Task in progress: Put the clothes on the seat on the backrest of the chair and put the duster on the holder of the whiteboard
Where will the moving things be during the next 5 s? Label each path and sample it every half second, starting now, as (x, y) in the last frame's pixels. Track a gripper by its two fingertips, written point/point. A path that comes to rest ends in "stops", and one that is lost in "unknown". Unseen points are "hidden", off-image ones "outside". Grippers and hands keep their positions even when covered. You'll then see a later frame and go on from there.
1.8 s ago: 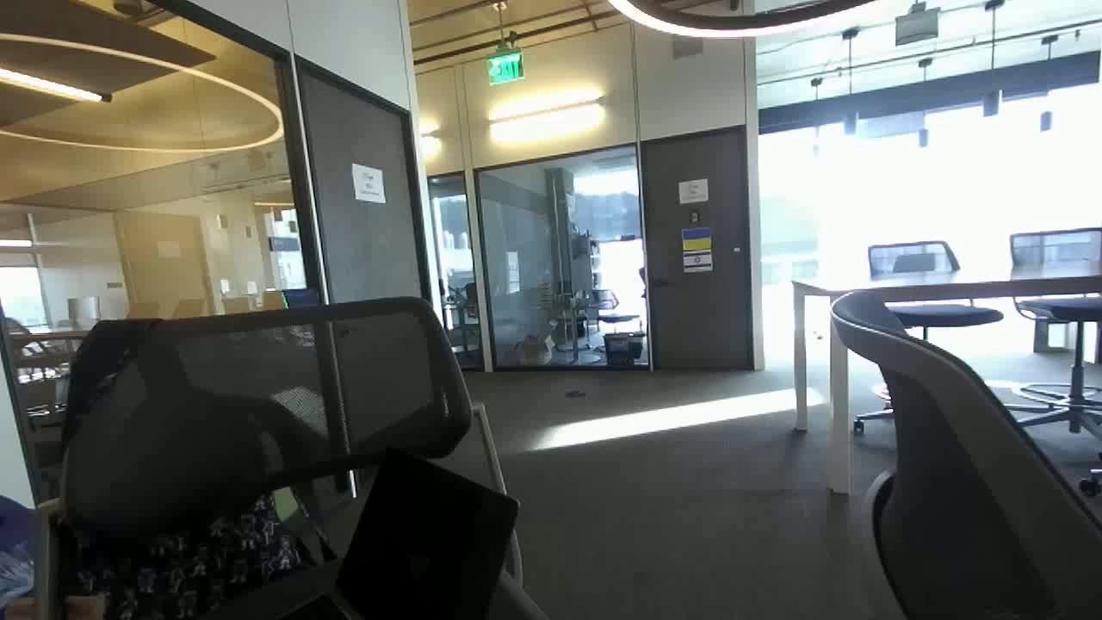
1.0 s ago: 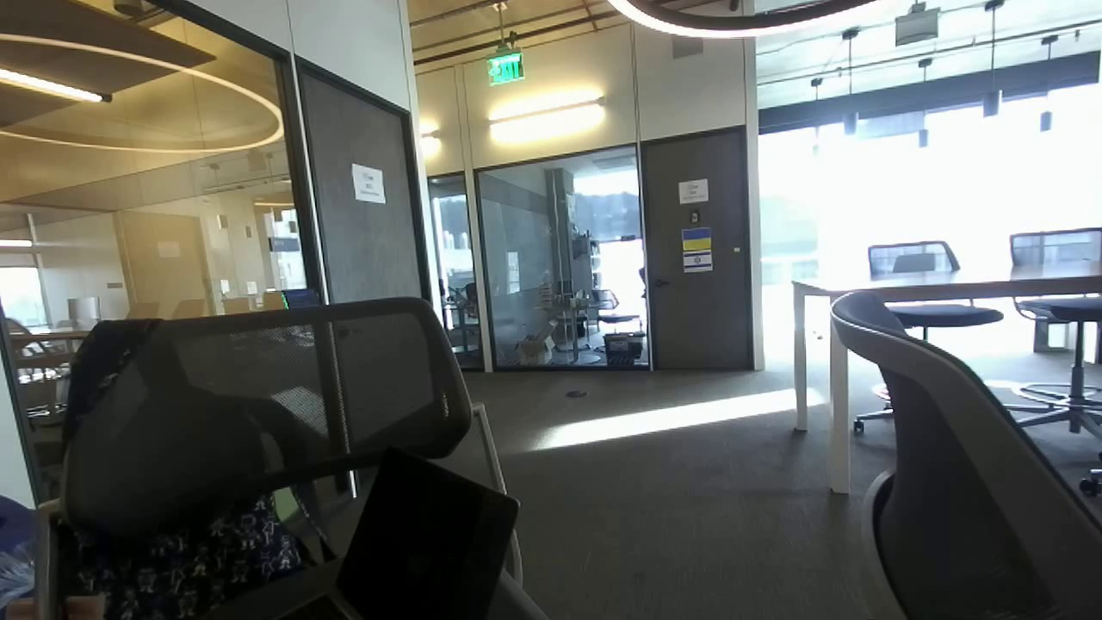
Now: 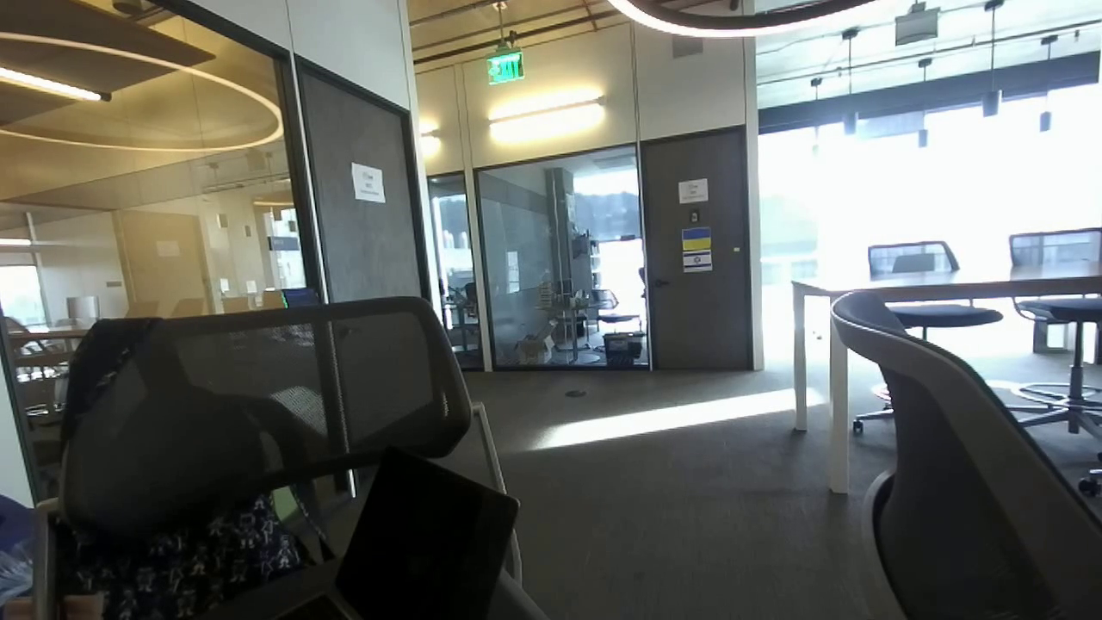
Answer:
pink checkered cloth: hidden hidden hidden hidden hidden hidden (967, 330) (887, 315) (855, 316) (849, 354) (849, 373)
cream cloth: hidden hidden hidden hidden hidden hidden (1017, 264) (883, 276) (832, 292) (780, 509) hidden
dark garment: hidden hidden hidden hidden hidden hidden hidden (887, 301) (883, 315) (872, 323) (868, 324)
gripper: outside outside outside outside outside outside (958, 154)/(932, 165) (817, 215)/(798, 224) (801, 249)/(756, 267) (839, 216)/(762, 244) (965, 253)/(873, 278)

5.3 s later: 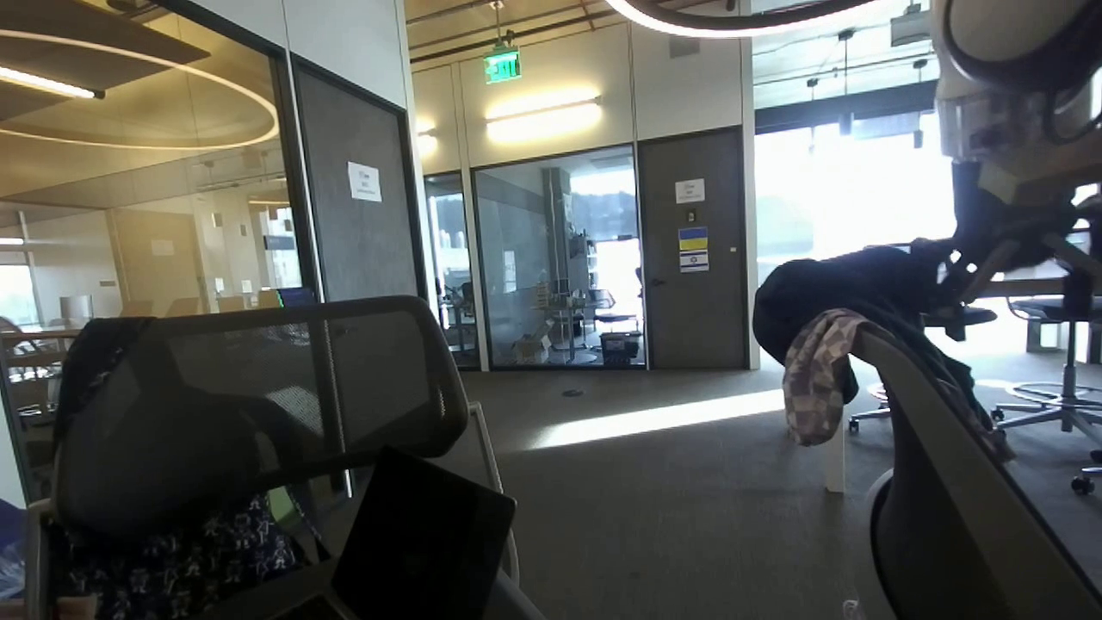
gripper: (1072, 319)/(964, 343) outside outside outside outside outside outside outside outside outside outside

